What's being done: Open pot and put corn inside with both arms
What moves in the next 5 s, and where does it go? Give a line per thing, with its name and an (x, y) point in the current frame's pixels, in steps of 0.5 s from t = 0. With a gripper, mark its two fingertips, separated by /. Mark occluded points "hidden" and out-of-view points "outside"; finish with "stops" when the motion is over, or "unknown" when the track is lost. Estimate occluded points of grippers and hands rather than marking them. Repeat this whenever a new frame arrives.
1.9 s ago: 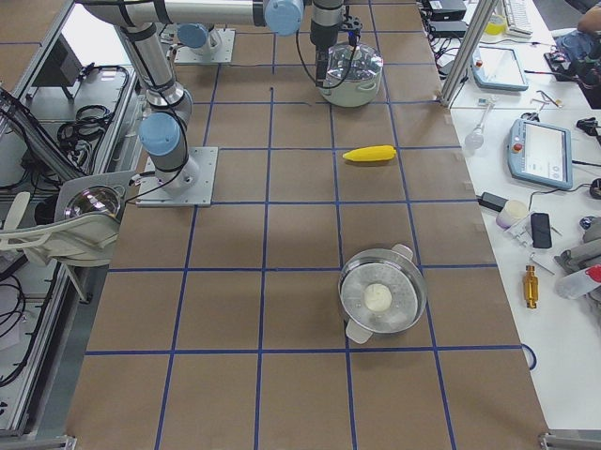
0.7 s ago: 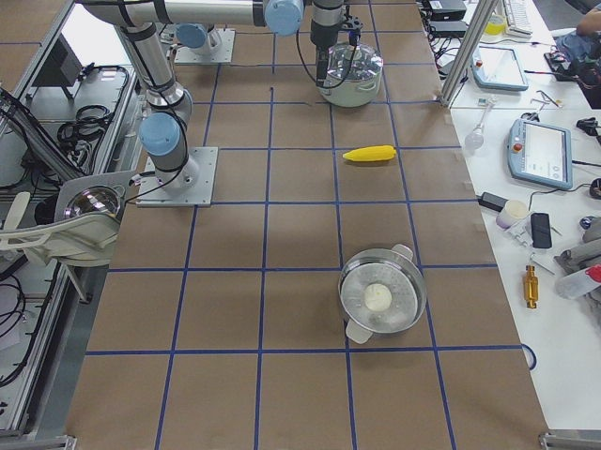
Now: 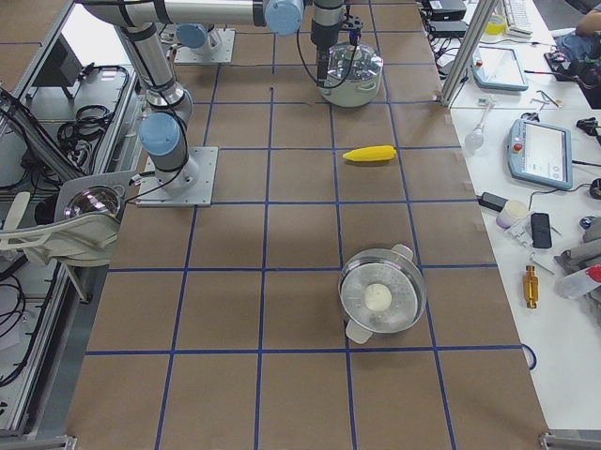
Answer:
yellow corn cob: (369, 154) (369, 154) (369, 154) (369, 154) (369, 154) (369, 154) (369, 154) (371, 152) (375, 148) (378, 140) (377, 112)
glass pot lid: (351, 60) (351, 60) (351, 60) (351, 60) (351, 60) (351, 60) (351, 60) (351, 58) (351, 54) (350, 48) (345, 32)
left gripper: (321, 82)/(321, 77) (323, 86)/(323, 80) (325, 89)/(325, 83) (341, 108)/(341, 101) (361, 130)/(360, 122) (369, 145)/(368, 136) (369, 155)/(368, 145) (371, 159)/(370, 149) (375, 154)/(374, 146) (378, 146)/(377, 138) (374, 118)/(374, 110)
right gripper: outside outside outside outside (359, 42)/(358, 37) (358, 45)/(358, 39) (358, 50)/(357, 44) (357, 51)/(356, 45) (356, 46)/(355, 42) (354, 40)/(353, 36) (347, 24)/(347, 21)

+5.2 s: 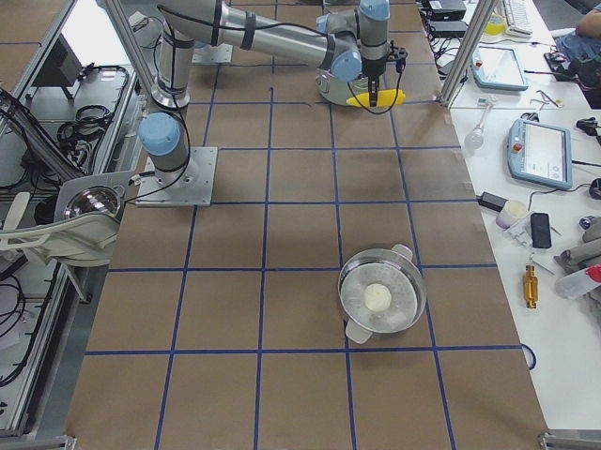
yellow corn cob: (377, 98) (368, 58) (360, 46) (354, 53) (351, 61) (350, 66) (350, 71) stops
glass pot lid: (342, 24) (333, 18) (327, 18) (323, 22) (322, 26) (322, 28) stops
left gripper: (373, 105)/(372, 97) (364, 64)/(363, 56) (357, 53)/(356, 45) (352, 59)/(351, 52) (349, 66)/(348, 58) (348, 61)/(347, 54) (346, 56)/(346, 49) (335, 68)/(335, 62) (323, 83)/(323, 78) stops
right gripper: (344, 17)/(344, 13) (333, 11)/(333, 7) (327, 11)/(327, 7) (323, 15)/(323, 11) (322, 19)/(322, 15) (323, 17)/(323, 12) (323, 15)/(323, 9) outside outside outside outside

